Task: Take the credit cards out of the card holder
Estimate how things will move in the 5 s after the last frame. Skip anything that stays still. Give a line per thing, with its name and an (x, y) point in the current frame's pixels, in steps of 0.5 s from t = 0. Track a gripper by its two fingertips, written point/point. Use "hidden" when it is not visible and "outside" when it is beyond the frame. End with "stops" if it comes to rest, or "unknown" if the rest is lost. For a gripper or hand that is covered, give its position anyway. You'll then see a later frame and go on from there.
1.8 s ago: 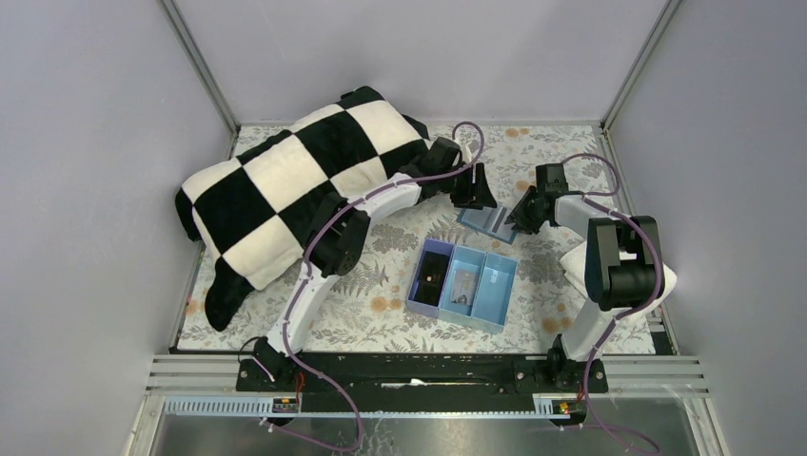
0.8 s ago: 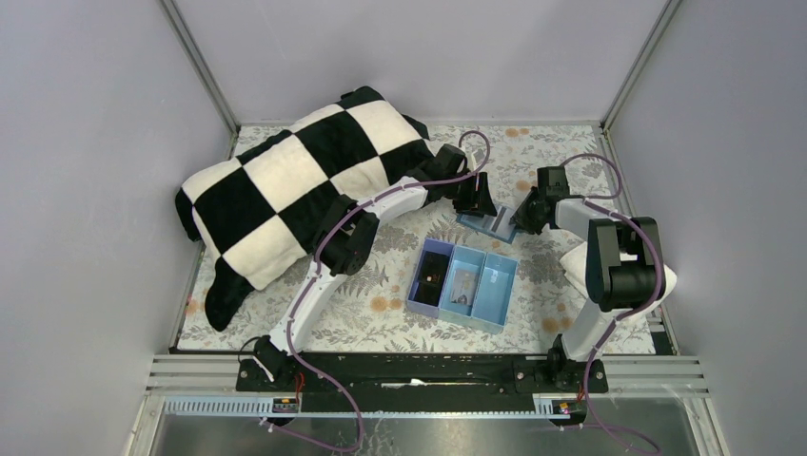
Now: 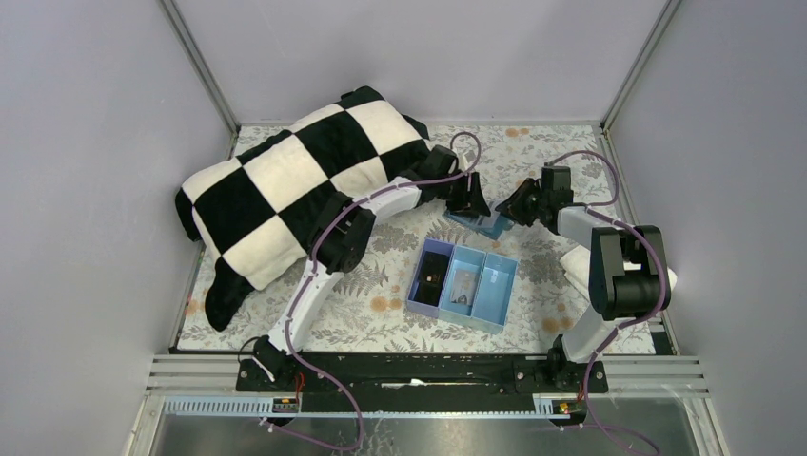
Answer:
grey card with black stripe: (490, 222) (486, 221) (484, 220) (485, 219) (485, 217) (482, 213) (477, 209) hidden hidden hidden hidden
robot's left gripper: (479, 215)/(491, 213) (456, 194)/(467, 190) (456, 201)/(467, 198) (455, 207)/(467, 204) (456, 209)/(468, 206) (459, 210)/(470, 207) (459, 210)/(470, 207) (455, 209)/(466, 205) (451, 206)/(464, 202) (443, 198)/(458, 195) (442, 200)/(457, 197)
robot's right gripper: (496, 207)/(501, 211) (493, 205)/(498, 208) (494, 214)/(501, 220) (493, 213)/(500, 219) (492, 209)/(496, 213) (489, 203)/(493, 207) (478, 192)/(485, 198) (474, 190)/(482, 198) (467, 186)/(477, 195) (470, 195)/(480, 204) (476, 197)/(489, 210)

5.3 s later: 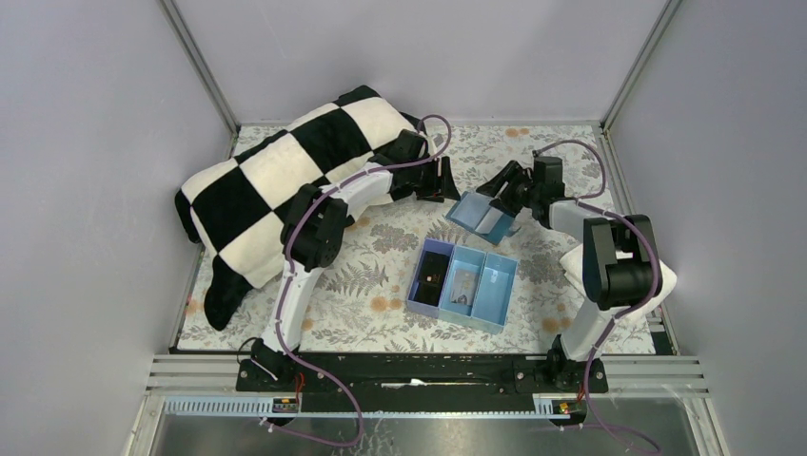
robot's left gripper: (444, 200)/(460, 197) (464, 198)/(478, 196) (463, 205)/(477, 204) (464, 207)/(479, 206) (473, 213)/(486, 212) (479, 214)/(492, 213) (483, 213)/(495, 211) (491, 213)/(503, 210) (470, 205)/(482, 201) (496, 205)/(509, 203) (489, 218)/(501, 216)
robot's right gripper: (479, 189)/(491, 200) (493, 211)/(496, 214) (502, 224)/(507, 228) (502, 225)/(506, 229) (501, 224)/(506, 228) (510, 225)/(516, 230) (517, 214)/(524, 220) (516, 213)/(523, 219) (511, 214)/(516, 220) (515, 217)/(520, 222) (514, 220)/(520, 225)

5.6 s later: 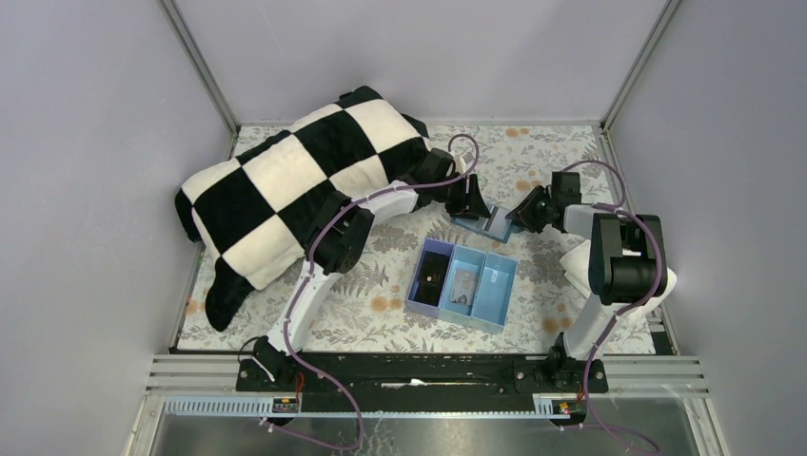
blue card holder: (483, 220) (469, 215) stops
grey card with black stripe: (497, 223) (483, 219) stops
robot's left gripper: (479, 217)/(490, 215) (469, 211)/(480, 208) (469, 209)/(480, 207) (470, 206)/(481, 204) (468, 208)/(478, 206) (466, 209)/(477, 207) (470, 201)/(483, 201) (472, 207)/(486, 208) (469, 211)/(482, 212) stops
robot's right gripper: (506, 215)/(512, 220) (490, 205)/(496, 210) (492, 201)/(498, 206) (488, 204)/(494, 208) (488, 209)/(493, 214) (489, 210)/(495, 214) (496, 199)/(502, 204) (493, 204)/(499, 209) (485, 206)/(491, 211) stops

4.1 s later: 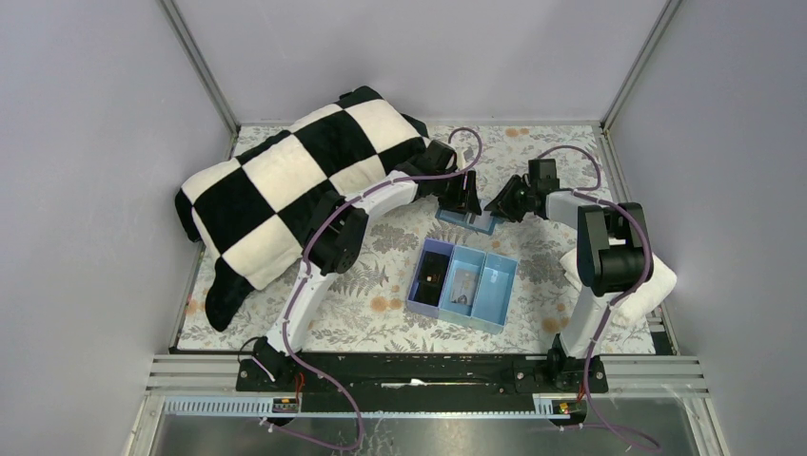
grey card with black stripe: (480, 218) (480, 218) (480, 218) (480, 215) (480, 213) (473, 210) (465, 205) (461, 195) (461, 179) (472, 174) (483, 174)
robot's left gripper: (467, 212)/(481, 212) (467, 213)/(481, 214) (467, 213)/(479, 214) (470, 214)/(477, 214) (472, 213)/(472, 213) (464, 211)/(464, 211) (454, 205)/(454, 205) (451, 189)/(451, 189) (450, 175)/(450, 175) (452, 179)/(452, 179) (417, 177)/(434, 175)
robot's right gripper: (485, 207)/(491, 212) (486, 209)/(491, 214) (485, 208)/(491, 212) (485, 207)/(490, 212) (485, 207)/(490, 211) (484, 207)/(490, 211) (484, 207)/(489, 211) (473, 189)/(486, 201) (465, 172)/(468, 180) (468, 178)/(468, 178) (487, 189)/(487, 189)

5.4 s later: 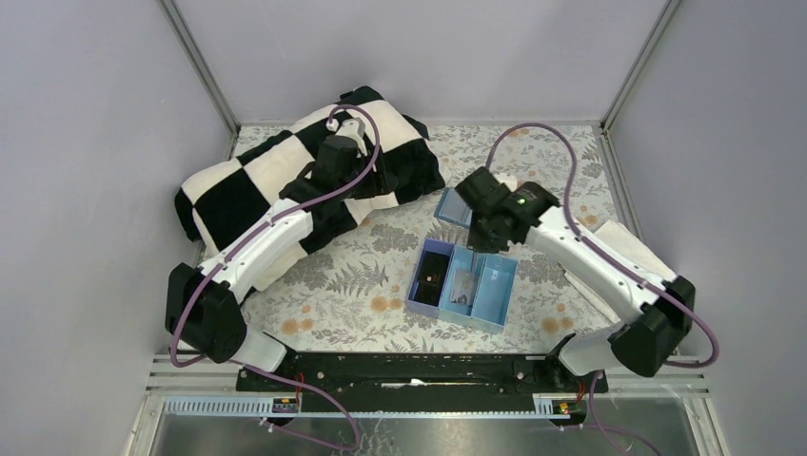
grey card with black stripe: hidden (469, 270) (466, 279) (463, 286) stops
robot's left gripper: (373, 184)/(395, 181) (370, 187)/(392, 183) (374, 191)/(396, 188) (387, 193)/(409, 193) (436, 199)/(455, 200) (444, 203)/(462, 205) (439, 205)/(457, 207) (441, 205)/(454, 207) (451, 201)/(457, 202) (469, 199)/(475, 199) (445, 195)/(463, 196)
robot's right gripper: (477, 248)/(477, 248) (472, 263)/(472, 263) (477, 274)/(477, 274) (459, 269)/(477, 272) (480, 209)/(497, 216) stops

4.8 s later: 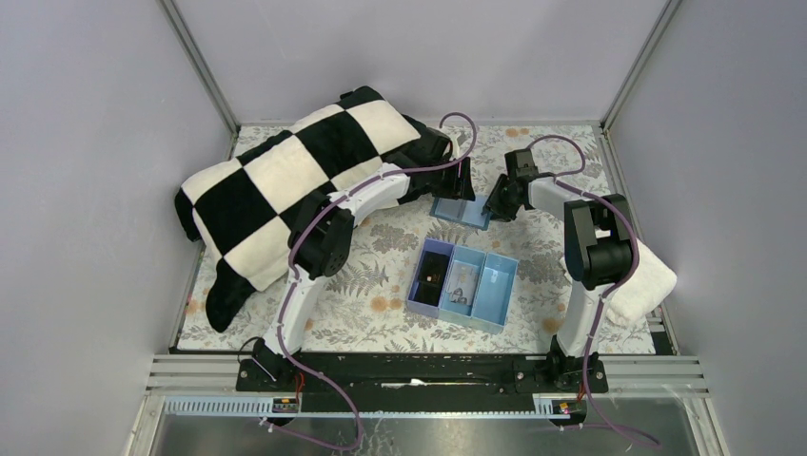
blue card holder: (462, 209) (462, 209) (462, 209) (464, 209) (466, 210) (475, 211) (484, 212) (490, 213) (491, 212) (489, 213) (485, 215)
robot's left gripper: (459, 197)/(475, 198) (438, 196)/(457, 197) (442, 204)/(457, 205) (451, 208)/(463, 208) (461, 203)/(472, 203) (467, 205)/(478, 205) (473, 205)/(484, 204) (477, 210)/(484, 209) (469, 206)/(471, 206) (461, 206)/(466, 206) (451, 200)/(458, 199)
robot's right gripper: (483, 211)/(492, 216) (483, 211)/(492, 216) (483, 211)/(492, 216) (485, 212)/(494, 217) (486, 212)/(495, 218) (495, 207)/(505, 213) (498, 200)/(509, 206) (497, 198)/(507, 205) (491, 200)/(501, 205) (484, 206)/(493, 212) (459, 214)/(467, 220)

